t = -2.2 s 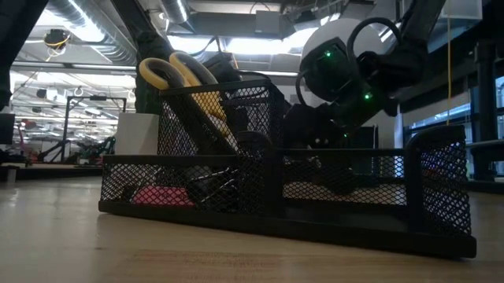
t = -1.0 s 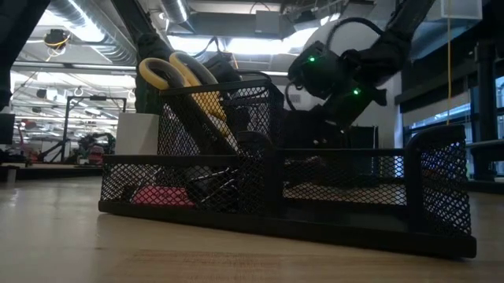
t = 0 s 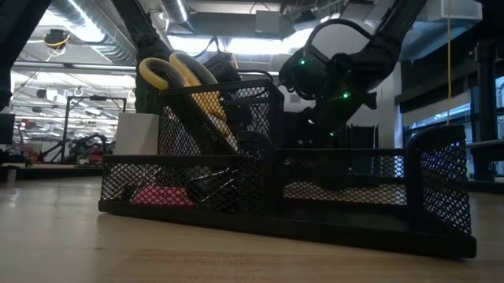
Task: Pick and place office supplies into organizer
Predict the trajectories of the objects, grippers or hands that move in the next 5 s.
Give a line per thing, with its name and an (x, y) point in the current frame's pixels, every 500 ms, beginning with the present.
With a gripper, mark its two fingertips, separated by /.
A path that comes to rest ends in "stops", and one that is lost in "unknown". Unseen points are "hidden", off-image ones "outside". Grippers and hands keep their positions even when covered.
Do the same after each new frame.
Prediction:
pink sticky note pad: hidden hidden hidden hidden (324, 72) (331, 46) (348, 85) (353, 147) (351, 162) (348, 165) (345, 168)
pink eraser: (164, 197) (164, 197) (164, 197) (164, 197) (164, 197) (164, 197) (164, 197) (171, 197) (183, 197) (195, 196) (206, 196)
black binder clips: (214, 189) (214, 189) (214, 189) (214, 189) (214, 189) (214, 189) (214, 189) (224, 189) (236, 188) (248, 188) (260, 187)
robot's left gripper: (248, 185)/(249, 185) (245, 184)/(246, 185) (249, 156)/(249, 157) (240, 131)/(241, 131) (230, 139)/(230, 140) (211, 151)/(210, 152) (202, 156)/(201, 157) stops
robot's right gripper: (279, 198)/(270, 185) (275, 193)/(271, 186) (280, 177)/(280, 177) (320, 135)/(320, 135) (341, 81)/(341, 81) (359, 67)/(359, 68) (390, 75)/(390, 75) (379, 150)/(379, 150) (372, 151)/(372, 151) (369, 156)/(371, 153) (370, 166)/(373, 158)

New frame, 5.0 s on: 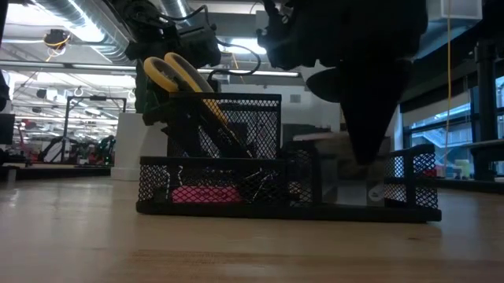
pink sticky note pad: (345, 168) (347, 191) stops
robot's left gripper: (200, 157)/(198, 158) (196, 157)/(194, 158) (202, 91)/(200, 90) (170, 20)/(167, 16) outside outside (116, 17)/(112, 14) (123, 39)/(119, 36) (126, 47)/(123, 45) (133, 69)/(130, 67) (133, 69)/(130, 67)
robot's right gripper: (370, 166)/(373, 158) (361, 146)/(365, 141) (306, 1)/(307, 22) outside outside outside outside/(378, 23) (438, 18)/(410, 41) (455, 16)/(423, 38) (470, 16)/(433, 35) (469, 27)/(433, 42)

